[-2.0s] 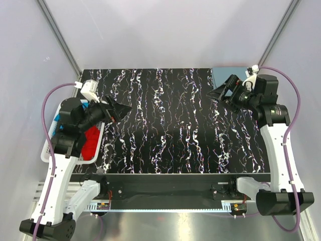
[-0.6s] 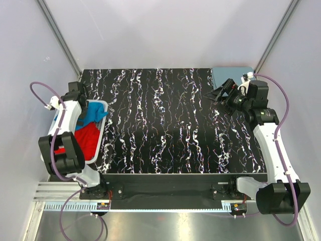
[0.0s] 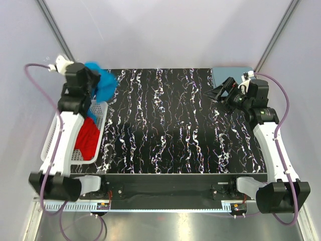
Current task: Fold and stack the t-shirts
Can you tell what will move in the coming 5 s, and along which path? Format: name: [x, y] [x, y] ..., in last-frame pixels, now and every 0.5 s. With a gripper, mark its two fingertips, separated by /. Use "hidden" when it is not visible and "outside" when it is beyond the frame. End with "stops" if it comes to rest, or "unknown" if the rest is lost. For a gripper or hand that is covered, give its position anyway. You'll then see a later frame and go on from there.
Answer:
bright blue t-shirt: [99, 89] [173, 94] [177, 114] [179, 122] [179, 122] [179, 122] [179, 122] [185, 123] [190, 125] [193, 127] [192, 127]
robot's left gripper: [95, 71]/[95, 71] [143, 92]/[147, 90] [151, 123]/[161, 123] [155, 133]/[163, 133] [152, 131]/[153, 131] [154, 142]/[163, 141] [156, 132]/[156, 132] [152, 116]/[159, 115] [163, 145]/[171, 146] [175, 150]/[187, 155] [175, 148]/[175, 148]
robot's right gripper: [205, 94]/[214, 103] [207, 97]/[216, 106] [204, 116]/[213, 127] [202, 122]/[212, 132] [201, 128]/[210, 136] [200, 122]/[206, 128] [206, 129]/[206, 129] [221, 105]/[221, 105] [226, 100]/[226, 100] [225, 101]/[225, 101] [225, 103]/[225, 103]

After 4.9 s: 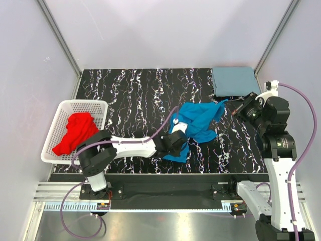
bright blue t-shirt: [193, 127] [186, 125] [185, 123] [184, 126] [182, 126] [182, 126] [182, 126] [178, 123] [172, 124] stops
robot's left gripper: [178, 150]/[178, 150] [137, 110]/[137, 110] [140, 121]/[144, 120] [152, 108]/[161, 111] [190, 104]/[196, 113] [205, 105]/[210, 116] [211, 112]/[211, 112] [156, 104]/[156, 104] [138, 106]/[138, 106] [138, 114]/[138, 114] [139, 114]/[139, 114]
robot's right gripper: [225, 102]/[225, 102] [238, 91]/[238, 91] [234, 102]/[234, 102] [219, 106]/[219, 106] [212, 109]/[212, 109] [211, 111]/[211, 111] [211, 112]/[211, 112] [212, 106]/[217, 109] [210, 115]/[215, 120] [210, 112]/[213, 117] [210, 115]/[210, 115]

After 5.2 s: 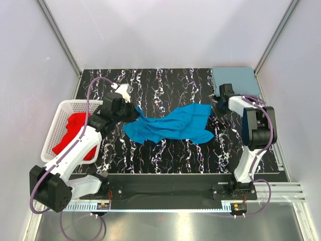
bright blue t-shirt: [171, 125] [187, 93] [191, 110] [195, 127] [197, 138] [197, 138] [197, 138] [197, 139] [197, 139] [197, 139] [196, 133]
robot's left gripper: [139, 114]/[139, 114] [122, 65]/[122, 65] [115, 81]/[115, 81] [140, 122]/[141, 122] [139, 120]/[146, 119] [139, 113]/[146, 112] [144, 132]/[146, 132] [135, 125]/[141, 124] [137, 124]/[142, 123] [140, 123]/[143, 123] [141, 123]/[141, 123]
robot's right gripper: [212, 114]/[212, 114] [258, 53]/[258, 53] [270, 73]/[270, 73] [257, 100]/[257, 100] [250, 101]/[250, 101] [250, 102]/[250, 102] [253, 104]/[253, 104] [253, 104]/[253, 104] [252, 103]/[252, 103] stops

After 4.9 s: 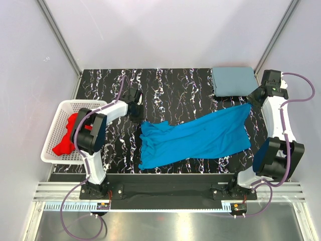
bright blue t-shirt: [197, 139] [190, 104] [183, 104] [183, 118] [174, 60] [170, 80] [173, 127] [175, 130] [176, 129] [175, 128] [175, 127]
robot's left gripper: [142, 123]/[142, 123] [111, 50]/[111, 50] [89, 68]/[89, 68] [118, 49]/[118, 49] [100, 13]/[100, 13] [114, 94]/[114, 94] [122, 132]/[122, 132] [123, 137]/[123, 137] [124, 131]/[124, 131] [126, 120]/[126, 120] [124, 119]/[124, 119]
robot's right gripper: [250, 102]/[250, 102] [272, 62]/[272, 62] [296, 78]/[296, 78] [255, 58]/[255, 58] [253, 27]/[253, 27] [238, 98]/[238, 98] [234, 132]/[234, 132] [243, 140]/[243, 140] [236, 138]/[236, 138] [236, 137]/[236, 137] [237, 136]/[237, 136]

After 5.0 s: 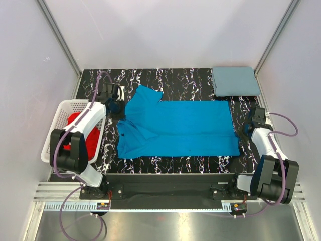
bright blue t-shirt: [175, 127] [174, 125] [174, 125] [174, 124] [178, 125] [185, 126] [192, 128] [196, 129] stops
robot's left gripper: [125, 119]/[125, 119] [122, 118]/[122, 118] [119, 115]/[119, 115] [119, 117]/[119, 117] [123, 111]/[126, 111] [128, 102]/[134, 101] [130, 127]/[137, 127] [141, 152]/[149, 153] [142, 157]/[147, 157] [144, 159]/[144, 159] [140, 155]/[140, 155]
robot's right gripper: [237, 135]/[237, 135] [233, 132]/[233, 132] [235, 132]/[235, 132] [231, 129]/[231, 129] [232, 124]/[234, 127] [222, 135]/[223, 137] [244, 139]/[245, 142] [235, 120]/[238, 123] [196, 140]/[199, 142] [195, 143]/[198, 145] [196, 143]/[199, 144]

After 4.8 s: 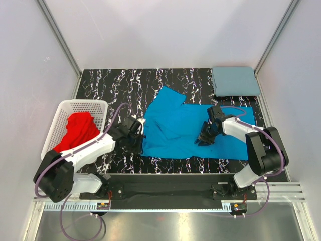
robot's left gripper: [142, 153]/[142, 153] [141, 151]/[141, 151] [133, 149]/[138, 151] [139, 141]/[147, 141] [124, 127]/[130, 123] [127, 127]/[133, 123] [133, 126]/[138, 122] [133, 118]/[139, 114] [138, 124]/[144, 121] [146, 124]/[153, 123] [149, 123]/[155, 123]
robot's right gripper: [196, 143]/[199, 144] [198, 142]/[200, 144] [199, 142]/[202, 144] [189, 129]/[194, 130] [170, 136]/[174, 134] [171, 132]/[171, 132] [170, 136]/[171, 134] [172, 135]/[172, 135] [176, 130]/[176, 130] [181, 124]/[181, 124] [180, 123]/[180, 123]

